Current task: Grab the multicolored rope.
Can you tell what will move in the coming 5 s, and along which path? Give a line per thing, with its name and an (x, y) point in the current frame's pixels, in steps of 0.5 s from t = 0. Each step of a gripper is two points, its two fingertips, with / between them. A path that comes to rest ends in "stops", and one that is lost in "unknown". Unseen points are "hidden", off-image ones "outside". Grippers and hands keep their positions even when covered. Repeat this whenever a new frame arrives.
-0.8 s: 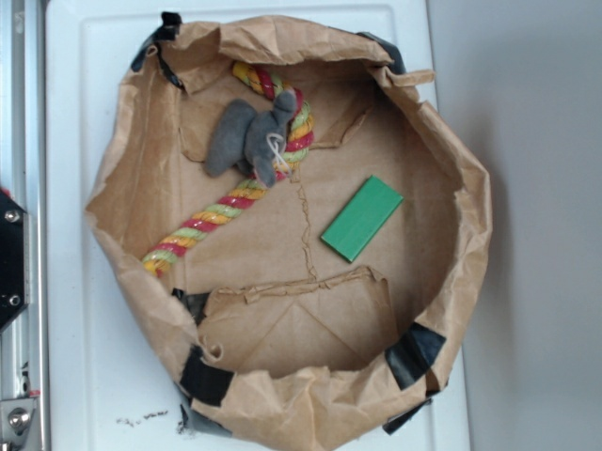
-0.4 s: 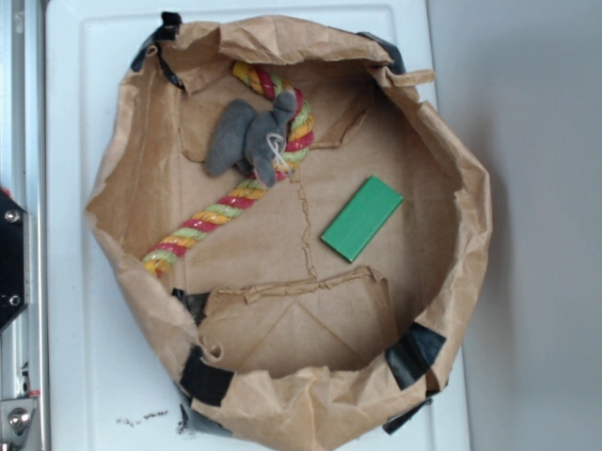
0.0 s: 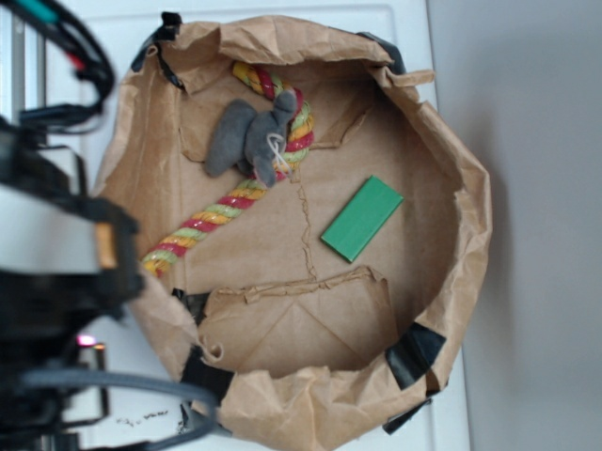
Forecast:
multicolored twisted rope: (251, 187) (251, 187) (251, 187) (251, 187) (251, 187) (251, 187) (253, 187) (264, 196) stops
gray plush elephant: (249, 138) (249, 138) (249, 138) (249, 138) (249, 138) (251, 134) (254, 123) (261, 117) stops
robot's right gripper: (81, 225)/(90, 367) (204, 219)/(223, 338) (205, 217)/(225, 335) (234, 216)/(259, 324) (224, 183)/(274, 271) (248, 189)/(290, 266) (250, 176)/(286, 248) (265, 189)/(294, 241) (225, 215)/(236, 242) (203, 221)/(215, 252) (220, 185)/(249, 260)

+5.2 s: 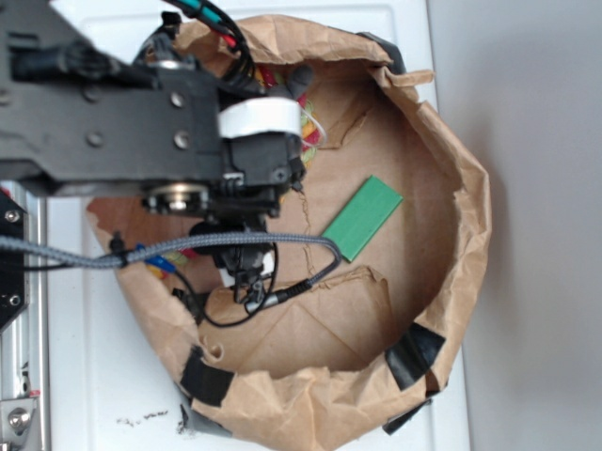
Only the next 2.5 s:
robot's right gripper: (224, 170)/(256, 256) (229, 162)/(256, 242) (228, 179)/(256, 253) (242, 194)/(269, 263) (255, 212)/(272, 252) (258, 219)/(273, 251)

